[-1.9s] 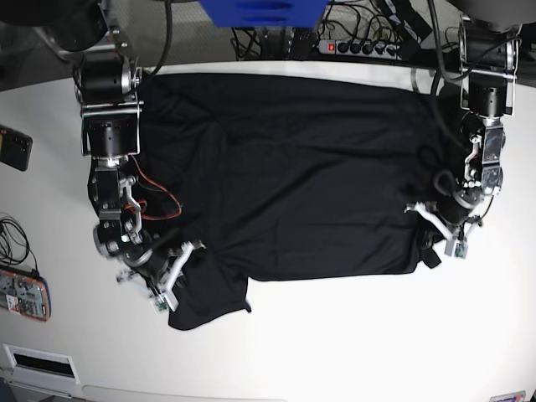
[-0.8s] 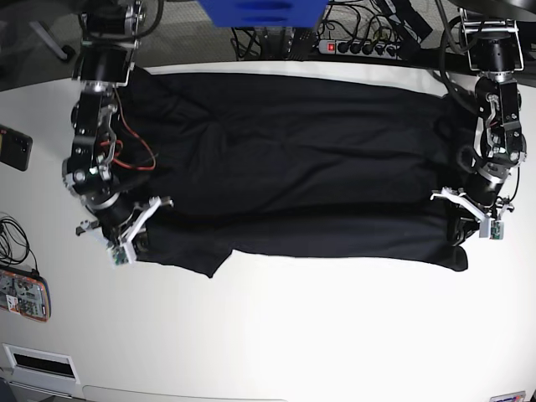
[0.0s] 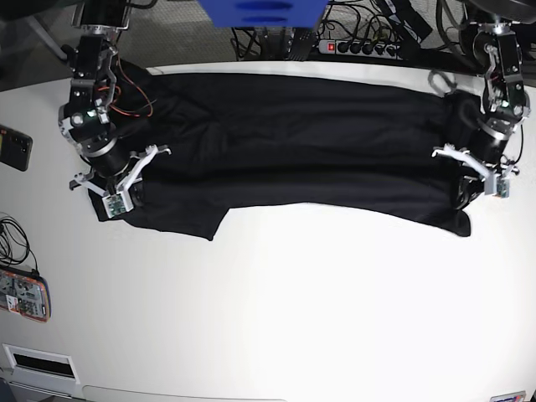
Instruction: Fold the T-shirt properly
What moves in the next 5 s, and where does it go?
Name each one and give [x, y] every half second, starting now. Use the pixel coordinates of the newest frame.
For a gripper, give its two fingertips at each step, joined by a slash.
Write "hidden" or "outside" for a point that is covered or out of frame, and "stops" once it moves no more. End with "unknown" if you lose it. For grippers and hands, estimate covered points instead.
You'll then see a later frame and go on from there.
black T-shirt: [282, 147] [282, 139] [279, 131] [275, 127] [275, 127] [275, 127] [275, 127] [275, 127] [275, 127] [276, 134] [275, 142]
robot's left gripper: [466, 213]/[465, 213] [484, 187]/[483, 187] [467, 159]/[465, 159] [449, 147]/[448, 147] [463, 132]/[435, 131] [471, 165]/[430, 158] [430, 168]/[392, 161] [427, 164]/[391, 159] [427, 164]/[392, 161] [435, 180]/[402, 177] [438, 199]/[406, 196]
robot's right gripper: [128, 193]/[127, 193] [131, 154]/[130, 154] [121, 141]/[120, 142] [118, 135]/[117, 135] [135, 128]/[98, 138] [134, 124]/[97, 133] [128, 149]/[90, 157] [156, 167]/[118, 176] [160, 166]/[124, 171] [164, 161]/[130, 164] [165, 177]/[133, 179]

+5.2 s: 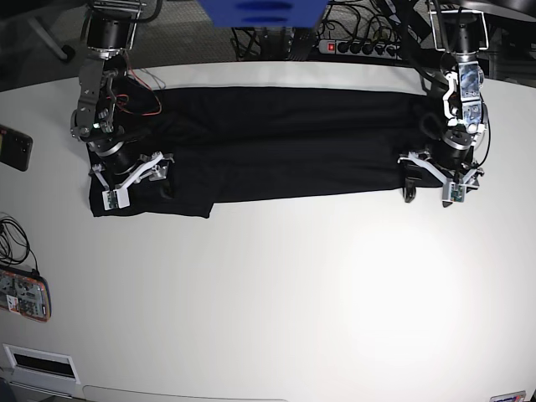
black T-shirt: [275, 146] [275, 146] [275, 152] [275, 159] [275, 166] [276, 173] [280, 174] [282, 172] [286, 169] stops
robot's left gripper: [436, 203]/[403, 198] [444, 218]/[403, 208] [463, 148]/[426, 152] [457, 141]/[424, 148] [461, 171]/[427, 176] [444, 182]/[410, 182] [448, 173]/[413, 173] [465, 162]/[431, 162] [477, 156]/[442, 155] [481, 150]/[447, 150] [483, 174]/[446, 172]
robot's right gripper: [165, 178]/[132, 179] [168, 177]/[135, 180] [169, 178]/[136, 181] [169, 178]/[136, 181] [170, 178]/[137, 181] [198, 197]/[165, 203] [195, 197]/[162, 203] [189, 197]/[157, 202] [189, 197]/[157, 202] [186, 197]/[152, 202] [178, 216]/[139, 227]

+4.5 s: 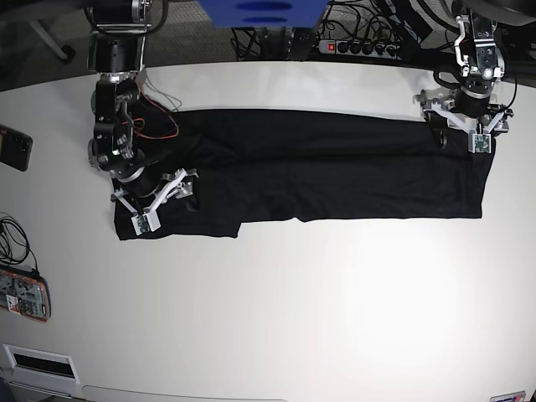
black T-shirt: [286, 169] [286, 169] [286, 169] [286, 169] [286, 169] [286, 169] [286, 169] [286, 170] [306, 173] [285, 172] [267, 171]
robot's left gripper: [481, 150]/[447, 150] [483, 174]/[446, 172] outside/[499, 194] [505, 194]/[476, 193] [504, 167]/[476, 167] [484, 175]/[456, 175] [479, 178]/[452, 178] [459, 183]/[457, 183] [491, 192]/[488, 192] [427, 214]/[424, 214] [345, 209]/[342, 207]
robot's right gripper: [186, 197]/[152, 202] [178, 216]/[139, 227] [217, 163]/[180, 181] [231, 159]/[194, 179] stops

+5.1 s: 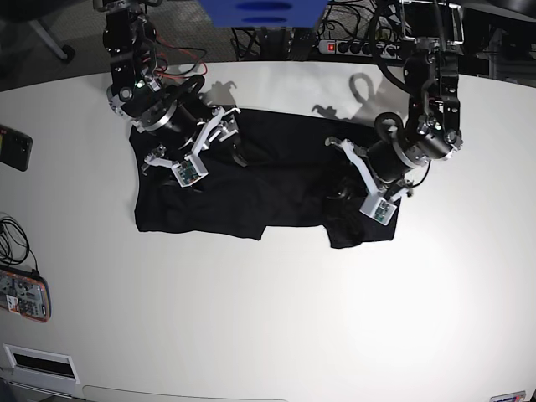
black T-shirt: [264, 171] [262, 170] [260, 169] [260, 169] [260, 169] [260, 169] [260, 169] [261, 169] [262, 168] [258, 169] [240, 184]
robot's left gripper: [337, 206]/[334, 205] [322, 195]/[319, 193] [320, 200]/[287, 177] [286, 209]/[251, 179] [337, 224]/[294, 186] [416, 211]/[366, 183] [487, 192]/[435, 174] [492, 192]/[440, 175] [490, 192]/[439, 175] stops
robot's right gripper: [229, 159]/[192, 178] [229, 161]/[192, 181] [225, 161]/[187, 180] [169, 177]/[130, 187] [143, 190]/[105, 193] [155, 177]/[125, 172] [161, 165]/[132, 160] [199, 167]/[175, 161] [215, 165]/[192, 160] [204, 152]/[202, 152] [162, 190]/[159, 191]

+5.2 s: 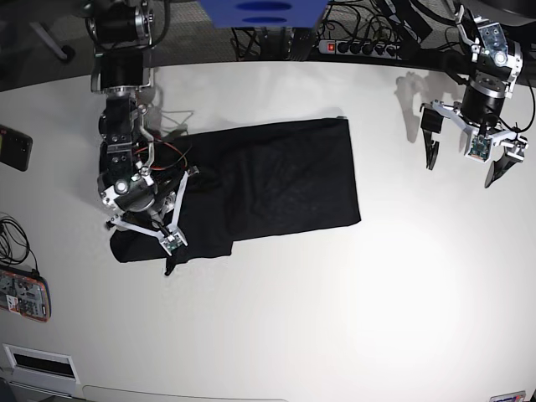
black T-shirt: [240, 187] [224, 194] [248, 185] [270, 184] [288, 182] [296, 181] [299, 180] [299, 180] [300, 180] [302, 178] [295, 183]
robot's left gripper: [488, 189]/[436, 174] [478, 190]/[426, 173] [469, 190]/[418, 172] [476, 190]/[424, 173] [476, 187]/[424, 170] [476, 188]/[424, 170] [501, 185]/[449, 171] [504, 181]/[452, 170] [397, 165]/[347, 144] [378, 142]/[331, 124] [374, 157]/[329, 141]
robot's right gripper: [153, 197]/[150, 199] [163, 223]/[160, 226] [199, 207]/[197, 209] [252, 194]/[249, 195] [286, 170]/[284, 172] [315, 156]/[284, 174] [339, 165]/[309, 188] [360, 180]/[326, 205] [303, 244]/[265, 259] [291, 241]/[258, 255] [289, 245]/[258, 257]

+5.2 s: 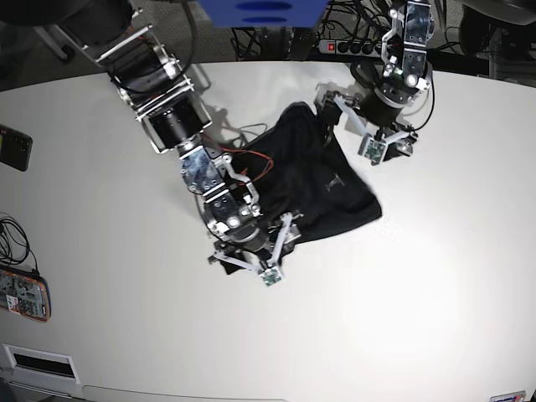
black T-shirt: [291, 186] [278, 183] [275, 169] [275, 170] [282, 178] [286, 184] [285, 184] [279, 180] stops
robot's left gripper: [378, 168]/[333, 152] [420, 191]/[375, 178] [420, 210]/[371, 195] [367, 153]/[320, 132] [386, 169]/[340, 153] [399, 199]/[354, 183] [395, 223]/[351, 206] [375, 245]/[335, 221] [380, 253]/[336, 231] [399, 260]/[350, 242] [412, 231]/[358, 214]
robot's right gripper: [274, 240]/[243, 253] [246, 222]/[216, 235] [240, 206]/[210, 220] [239, 206]/[209, 220] [239, 205]/[209, 219] [229, 180]/[198, 197] [231, 142]/[200, 161] [249, 117]/[219, 138] [249, 159]/[216, 178] [187, 202]/[151, 211] [148, 216]/[113, 212]

